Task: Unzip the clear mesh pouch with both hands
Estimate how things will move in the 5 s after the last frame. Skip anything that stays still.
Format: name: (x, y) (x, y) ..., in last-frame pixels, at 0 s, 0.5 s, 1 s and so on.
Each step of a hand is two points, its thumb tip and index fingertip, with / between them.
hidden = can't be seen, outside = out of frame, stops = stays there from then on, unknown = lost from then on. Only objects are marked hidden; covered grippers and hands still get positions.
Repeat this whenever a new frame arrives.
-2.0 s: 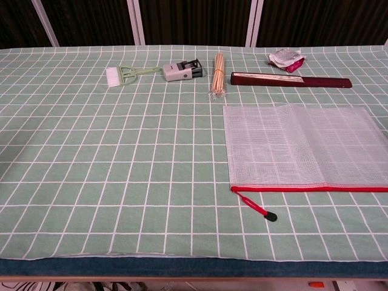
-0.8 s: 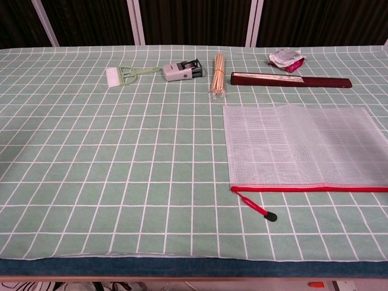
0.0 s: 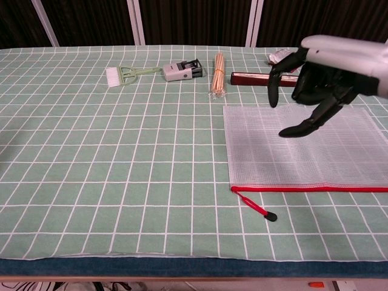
clear mesh pouch with red zipper: (309, 149) (309, 149) (309, 149) (309, 149) (309, 149) (309, 149) (309, 149) (309, 149) (310, 149) (313, 142) (315, 138)
right robot hand: (281, 134)/(273, 105) (249, 182)/(246, 163) (251, 199)/(249, 185) (254, 209)/(252, 195) (258, 214)/(256, 199) (263, 212)/(261, 201) (264, 207)/(262, 201) (265, 206)/(263, 201) (259, 175)/(257, 170) (247, 116)/(245, 112) (229, 74)/(226, 70)

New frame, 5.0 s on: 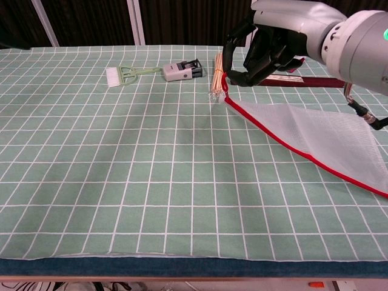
clear mesh pouch with red zipper: (315, 138) (312, 138) (309, 139) (307, 139) (308, 139) (308, 138) (307, 136) (300, 126) (288, 110) (272, 92) (250, 63)
left robot hand: (28, 47)/(45, 0) (115, 59)/(143, 20) (174, 75)/(199, 48) (204, 82)/(219, 67) (215, 85)/(225, 73) (225, 81)/(231, 74) (229, 74)/(233, 69) (231, 57)/(235, 51) (235, 33)/(239, 26) (242, 15)/(245, 8) outside
right robot hand: (229, 74)/(226, 70) (223, 57)/(221, 53) (227, 49)/(225, 45) (232, 45)/(229, 41) (235, 42)/(232, 38) (238, 42)/(235, 38) (242, 40)/(239, 35) (254, 41)/(252, 37) (270, 51)/(269, 45) (281, 54)/(279, 48) (301, 61)/(299, 56)

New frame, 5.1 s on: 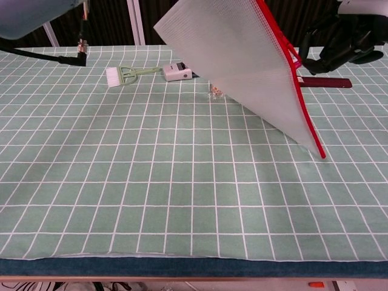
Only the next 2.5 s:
clear mesh pouch with red zipper: (247, 59) (225, 47) (210, 39) (206, 60) (227, 159) (227, 159)
right robot hand: (304, 62)/(302, 57) (334, 56)/(333, 51) (358, 52)/(359, 49) (367, 51)/(366, 57) (366, 73)/(368, 46) outside

